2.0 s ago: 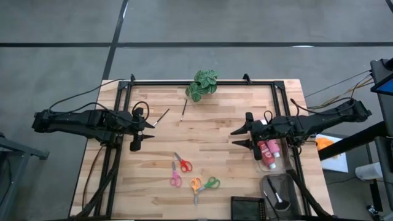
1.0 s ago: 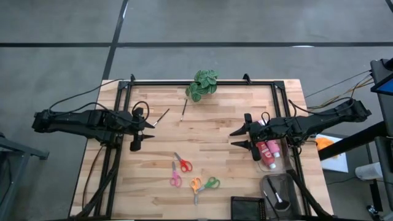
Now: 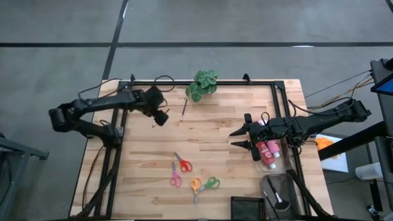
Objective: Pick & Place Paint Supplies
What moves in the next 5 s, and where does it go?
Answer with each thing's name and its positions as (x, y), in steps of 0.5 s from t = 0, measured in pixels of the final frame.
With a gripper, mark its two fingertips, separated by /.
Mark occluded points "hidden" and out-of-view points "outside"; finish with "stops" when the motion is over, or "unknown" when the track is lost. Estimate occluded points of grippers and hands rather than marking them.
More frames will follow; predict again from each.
thin black paintbrush: (161, 118) (161, 118) (161, 118) (162, 117) (166, 117) (178, 121) (198, 132) (218, 143) (227, 152) (223, 157) (222, 157)
robot's left gripper: (158, 112)/(163, 117) (160, 117)/(164, 121) (162, 118)/(163, 119) (163, 119)/(163, 119) (166, 115)/(166, 115) (180, 118)/(180, 118) (200, 132)/(200, 132) (223, 143)/(223, 143) (226, 149)/(226, 149) (223, 154)/(223, 154) (222, 155)/(224, 155)

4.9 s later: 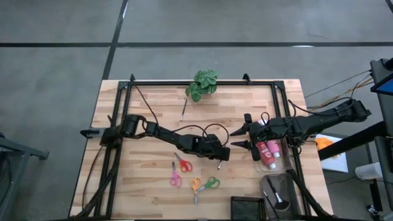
robot's left gripper: (222, 155)/(223, 155) (221, 154)/(225, 155) (224, 146)/(226, 149) (197, 126)/(198, 131) (160, 122)/(160, 127) (153, 124)/(152, 128) (154, 125)/(153, 129) (155, 127)/(154, 131) (155, 132)/(155, 136) (151, 135)/(152, 139) (151, 135)/(152, 139)

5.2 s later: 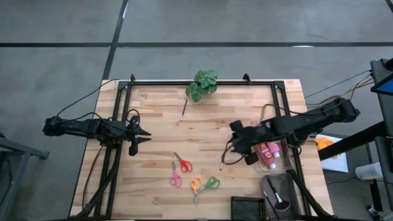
thin black paintbrush: (224, 157) (224, 157) (224, 157) (224, 157) (226, 158) (224, 157) (226, 153) (240, 155) (258, 174) (271, 199) hidden
robot's right gripper: (230, 151)/(227, 144) (228, 155)/(223, 151) (227, 157)/(222, 153) (227, 157)/(222, 153) (227, 157)/(226, 157) (226, 157)/(226, 157) (224, 155)/(224, 155) (239, 153)/(239, 153) (266, 180)/(266, 180) (283, 202)/(283, 201) (282, 200)/(282, 200)

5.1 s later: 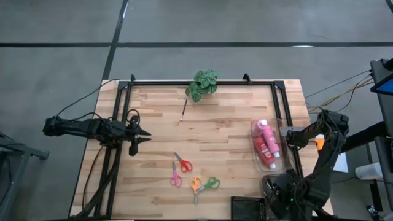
robot's left gripper: (151, 135)/(152, 139) (151, 135)/(152, 139) (151, 135)/(152, 139) (151, 135)/(152, 139) (151, 135)/(152, 139) (151, 135)/(152, 139) (151, 135)/(152, 139) (151, 135)/(152, 139) (151, 135)/(152, 139) (155, 127)/(156, 131) (155, 114)/(156, 118)
robot's right gripper: (282, 200)/(282, 200) (281, 200)/(283, 198) (280, 201)/(283, 197) (265, 175)/(266, 171) (253, 147)/(254, 141) (249, 142)/(248, 136) stops

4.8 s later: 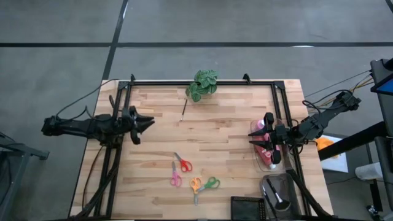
thin black paintbrush: (184, 110) (184, 110) (184, 110) (184, 110) (184, 110) (184, 110) (183, 110) (184, 110) (192, 111) (210, 122) (221, 128)
robot's left gripper: (154, 118)/(155, 122) (162, 106)/(164, 108) (179, 102)/(181, 101) (181, 107)/(184, 107) (182, 104)/(185, 105) (182, 111)/(185, 112) (183, 111)/(183, 112) (184, 111)/(184, 111) (189, 111)/(189, 111) (207, 129)/(207, 129) (217, 124)/(217, 124)

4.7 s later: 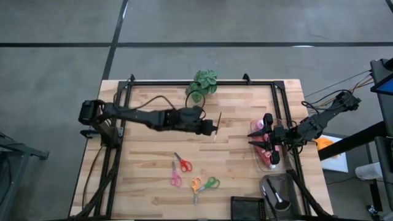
thin black paintbrush: (218, 126) (223, 130) (228, 142) (233, 158) (227, 157) (230, 157) (237, 156) (241, 156) (244, 155) stops
robot's left gripper: (217, 128)/(217, 128) (220, 127)/(220, 127) (238, 147)/(238, 147) (233, 157)/(233, 157) (227, 155)/(227, 155) (225, 155)/(228, 155) (226, 155)/(231, 154) (231, 135)/(234, 139) (194, 117)/(194, 123) (157, 119)/(156, 125) (149, 121)/(148, 127)

